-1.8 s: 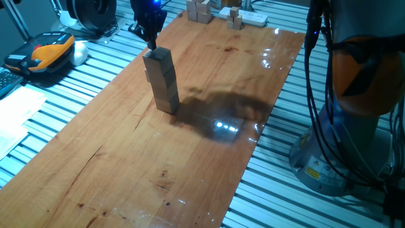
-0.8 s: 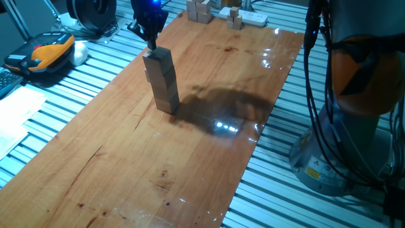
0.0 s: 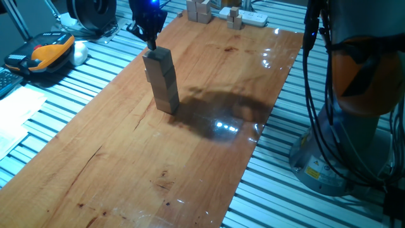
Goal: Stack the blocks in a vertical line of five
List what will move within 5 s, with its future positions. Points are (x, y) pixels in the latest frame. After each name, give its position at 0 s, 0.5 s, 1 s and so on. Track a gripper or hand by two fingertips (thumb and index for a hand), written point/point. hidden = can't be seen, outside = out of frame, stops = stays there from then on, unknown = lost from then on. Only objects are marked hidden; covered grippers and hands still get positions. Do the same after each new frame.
gripper: (153, 47)/(153, 47) (154, 43)/(154, 43) (161, 37)/(161, 37) (159, 36)/(159, 36) (153, 41)/(153, 41) stops

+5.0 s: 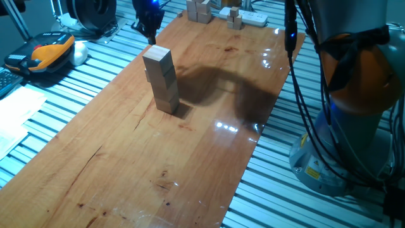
gripper: (153, 43)/(153, 43) (148, 42)/(148, 42) (144, 45)/(144, 45) (144, 47)/(144, 47) (146, 51)/(146, 51) (147, 52)/(147, 52) (147, 55)/(147, 55) (146, 58)/(149, 55) (144, 62)/(152, 53) (144, 65)/(154, 54) (146, 68)/(156, 57)

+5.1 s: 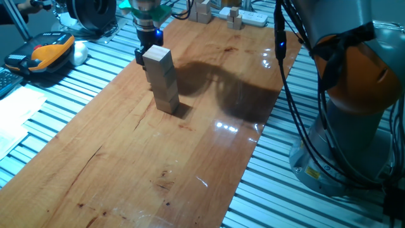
gripper: (146, 68)/(156, 58) (145, 70)/(158, 56) (147, 72)/(160, 59) (147, 74)/(160, 60) (147, 75)/(160, 62) (148, 75)/(161, 61) (149, 75)/(161, 62) (150, 74)/(162, 61) (150, 74)/(162, 61) (152, 74)/(161, 64) (153, 72)/(161, 64)

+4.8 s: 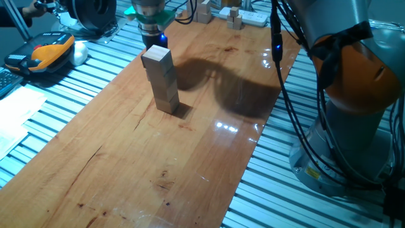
wooden block: (156, 73) (157, 70) (156, 63) (153, 53) (153, 42) (151, 32) (151, 30) (151, 29) (151, 28) (149, 29) (148, 31)
human hand: (44, 10)/(47, 4) (43, 8)/(46, 3) (38, 3)/(41, 0) outside outside outside outside outside outside outside outside
gripper: (152, 74)/(161, 64) (153, 71)/(161, 63) (152, 64)/(159, 56) (149, 56)/(158, 47) (150, 45)/(159, 37) (146, 36)/(157, 27) (147, 26)/(157, 18) (148, 25)/(159, 18) (146, 25)/(159, 18) (144, 26)/(156, 19) (142, 27)/(155, 20)

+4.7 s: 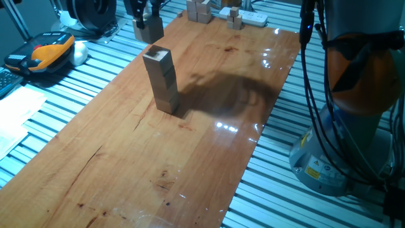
wooden block: (148, 30) (147, 32) (146, 33) (147, 35) (148, 36) (149, 38) stops
gripper: (142, 26)/(156, 19) (141, 29)/(154, 22) (140, 33)/(154, 25) (140, 36)/(153, 26) (142, 37)/(154, 27) (143, 37)/(156, 27) stops

